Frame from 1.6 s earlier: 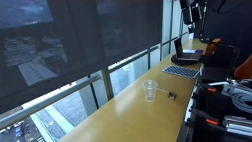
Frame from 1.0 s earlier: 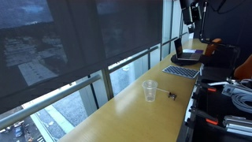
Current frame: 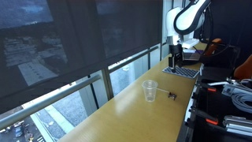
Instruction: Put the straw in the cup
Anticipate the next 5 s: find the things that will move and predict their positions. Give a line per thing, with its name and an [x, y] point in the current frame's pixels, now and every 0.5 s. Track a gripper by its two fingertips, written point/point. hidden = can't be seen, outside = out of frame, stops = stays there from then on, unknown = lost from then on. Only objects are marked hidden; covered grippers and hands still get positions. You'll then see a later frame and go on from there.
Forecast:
translucent white straw: [159, 89] [159, 89] [159, 89] [159, 89] [159, 89] [159, 89] [159, 89] [159, 88] [161, 87] [167, 80] [171, 77]
gripper: [180, 67]/[174, 72] [170, 74]/[165, 79] [166, 76]/[161, 82] [164, 80]/[160, 85] [161, 85]/[157, 90] [159, 86]/[156, 90] [157, 88]/[157, 89] [157, 88]/[157, 89] [161, 88]/[160, 88] [166, 80]/[166, 81] [172, 78]/[171, 78]

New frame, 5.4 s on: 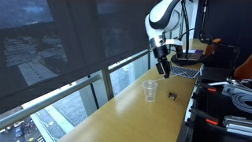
translucent white straw: [169, 77] [166, 78] [169, 79] [173, 80] [177, 81] [176, 80] [174, 78] [173, 77] [174, 78] [171, 77] [171, 77]
clear plastic cup: [150, 91] [150, 91] [153, 90] [155, 90] [158, 90] stops
gripper: [168, 79]/[168, 79] [166, 79]/[166, 79] [164, 79]/[164, 79] [173, 84]/[172, 84] [176, 84]/[176, 84] [175, 82]/[175, 83] [172, 79]/[172, 79] [173, 78]/[173, 79] [174, 79]/[173, 80] [171, 79]/[171, 80] [171, 79]/[171, 79]

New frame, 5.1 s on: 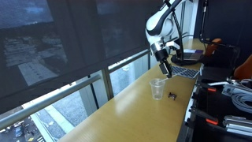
gripper: [171, 79]/[171, 79] [171, 77]/[171, 77] [172, 76]/[172, 76] [175, 77]/[175, 77] [176, 76]/[175, 76] [174, 74]/[174, 74] stops

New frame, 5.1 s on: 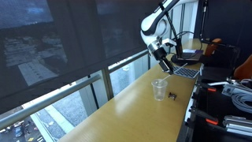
translucent white straw: [172, 74] [172, 73] [172, 73] [171, 74] [170, 75] [170, 75] [169, 77] [168, 80] stops
gripper: [174, 75]/[173, 75] [175, 75]/[174, 75] [175, 75]/[174, 75] [173, 76]/[172, 76] [172, 77]/[171, 77] [172, 77]/[171, 77] [171, 77]/[170, 77] [168, 73]/[165, 74] [171, 68]/[168, 70] [171, 60]/[173, 62] [169, 66]/[176, 70]

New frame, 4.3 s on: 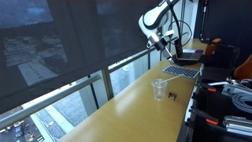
gripper: [173, 61]/[173, 63] [170, 65]/[176, 68] [164, 63]/[173, 66] [160, 63]/[171, 66] [162, 67]/[174, 69] [167, 69]/[181, 68] [171, 70]/[187, 68] [171, 74]/[186, 72] [171, 75]/[186, 75] [165, 70]/[180, 71] [159, 64]/[173, 66]

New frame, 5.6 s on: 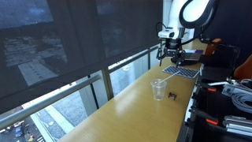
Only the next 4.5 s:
gripper: [161, 65]/[175, 67] [166, 70]/[181, 71] [166, 71]/[181, 72] [168, 74]/[184, 74] [167, 72]/[182, 73] [165, 71]/[180, 72] [157, 68]/[171, 69] [148, 65]/[161, 67] [151, 62]/[164, 63] [160, 66]/[173, 66]

